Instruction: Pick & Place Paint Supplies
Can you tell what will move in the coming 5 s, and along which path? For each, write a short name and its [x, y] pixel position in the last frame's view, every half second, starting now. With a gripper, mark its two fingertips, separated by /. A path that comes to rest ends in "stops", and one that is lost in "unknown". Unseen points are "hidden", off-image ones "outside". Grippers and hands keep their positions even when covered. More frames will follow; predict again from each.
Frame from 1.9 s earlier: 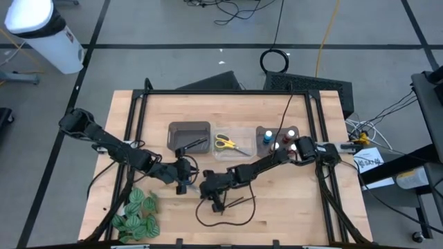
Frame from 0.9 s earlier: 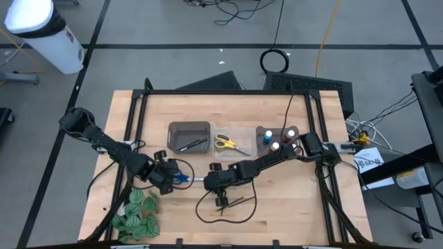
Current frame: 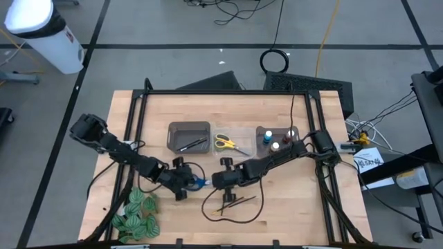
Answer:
robot's right gripper: [218, 181]/[218, 181] [220, 179]/[220, 179] [219, 182]/[219, 182] [220, 183]/[220, 183] [225, 183]/[225, 183] [227, 183]/[227, 183] [227, 183]/[227, 183] [226, 183]/[226, 183] [226, 183]/[226, 183] [227, 183]/[227, 183] [223, 179]/[223, 179]

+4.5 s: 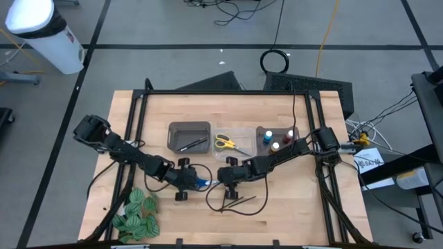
blue-handled scissors: [206, 183] [206, 189] [207, 191] [209, 189] [213, 183] [213, 177] [213, 177] [213, 179] [214, 181] [215, 184] [217, 183]
robot's left gripper: [188, 183]/[188, 187] [190, 187]/[190, 187] [191, 186]/[191, 186] [189, 186]/[189, 193] [190, 180]/[191, 186] [191, 182]/[191, 183] [191, 183]/[191, 184] [192, 183]/[192, 185] [192, 183]/[192, 185] [200, 187]/[199, 190] [199, 187]/[199, 188]
robot's right gripper: [227, 183]/[227, 183] [223, 179]/[223, 179] [225, 179]/[225, 179] [225, 187]/[225, 185] [228, 185]/[228, 183] [234, 178]/[234, 175] [232, 181]/[233, 173] [228, 183]/[228, 177] [234, 181]/[234, 180] [230, 181]/[230, 180] [229, 180]/[229, 180]

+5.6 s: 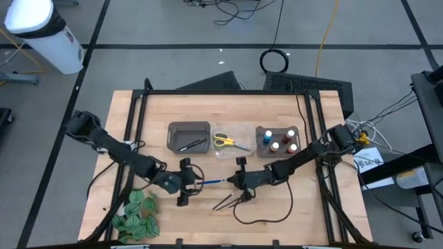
blue-handled scissors: [218, 181] [216, 182] [216, 178] [219, 166] [227, 145] [230, 145] [228, 143] [231, 144] stops
robot's left gripper: [203, 179]/[202, 190] [207, 179]/[206, 191] [208, 183]/[207, 185] [209, 169]/[209, 170] [214, 142]/[214, 143] [219, 144]/[220, 145] [218, 137]/[221, 141] [220, 143]/[221, 148] [211, 152]/[211, 163] stops
robot's right gripper: [226, 180]/[226, 180] [224, 180]/[224, 180] [224, 182]/[224, 182] [232, 170]/[232, 167] [238, 161]/[240, 152] [237, 161]/[239, 152] [237, 162]/[240, 152] [237, 165]/[239, 156] [238, 197]/[237, 188] [233, 194]/[232, 188] [240, 191]/[239, 191]

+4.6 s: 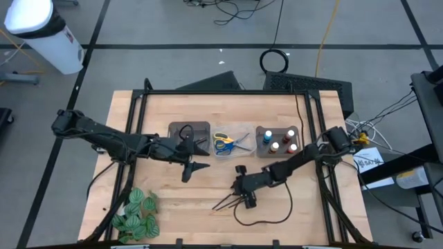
black paintbrush: [225, 200] [228, 190] [229, 183] [228, 179] [227, 176] [234, 186] [236, 191] [233, 189] [233, 184] [237, 178] [237, 178]
robot's left gripper: [210, 155]/[210, 165] [210, 155]/[210, 165] [212, 158]/[212, 168] [222, 174]/[220, 187] [225, 170]/[225, 179] [224, 173]/[224, 173] [223, 172]/[223, 174] [223, 171]/[223, 174] [223, 171]/[223, 174] [223, 175]/[222, 177] [223, 173]/[222, 185]
robot's right gripper: [234, 194]/[233, 189] [239, 190]/[239, 189] [236, 179]/[236, 179] [236, 177]/[236, 177] [235, 176]/[235, 176] [235, 178]/[234, 178] [236, 193]/[234, 185] [235, 190]/[234, 183] [238, 181]/[238, 181] [234, 179]/[234, 179] [233, 179]/[233, 179]

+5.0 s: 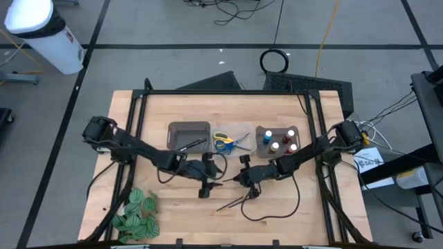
black paintbrush: [237, 178] [236, 178] [235, 177] [235, 177] [232, 175] [218, 162] [201, 148] [195, 139] [195, 132] stops
robot's left gripper: [223, 173]/[222, 185] [227, 170]/[227, 182] [230, 173]/[230, 182] [229, 174]/[229, 180] [229, 176]/[229, 176] [217, 162]/[217, 162] [188, 149]/[188, 150] [183, 143]/[185, 148] [186, 145]/[188, 153] stops
robot's right gripper: [233, 179]/[233, 179] [231, 178]/[231, 177] [231, 177]/[231, 177] [230, 177]/[230, 177] [229, 178]/[229, 177] [233, 189]/[233, 189] [235, 193]/[235, 193] [234, 191]/[234, 191] [237, 204]/[236, 203] [233, 208]/[231, 199] [230, 204]/[227, 198]

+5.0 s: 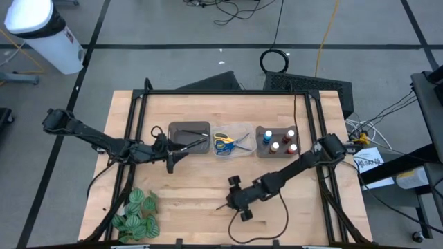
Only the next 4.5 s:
black paintbrush with tan bristles: [227, 204] hidden hidden hidden hidden hidden [228, 176] stops
robot's left gripper: [186, 146]/[189, 153] [186, 146]/[189, 153] [186, 146]/[189, 153] [186, 146]/[189, 153] [186, 146]/[189, 153] [186, 146]/[189, 153] [190, 156]/[189, 165] [205, 167]/[205, 178] [232, 172]/[232, 185] [232, 178]/[232, 179]
robot's right gripper: [230, 204]/[227, 198] [226, 194]/[225, 187] [226, 186]/[226, 180] [224, 182]/[224, 176] [228, 183]/[228, 181] [225, 180]/[225, 180] [218, 176]/[218, 176] [215, 176]/[215, 176] stops

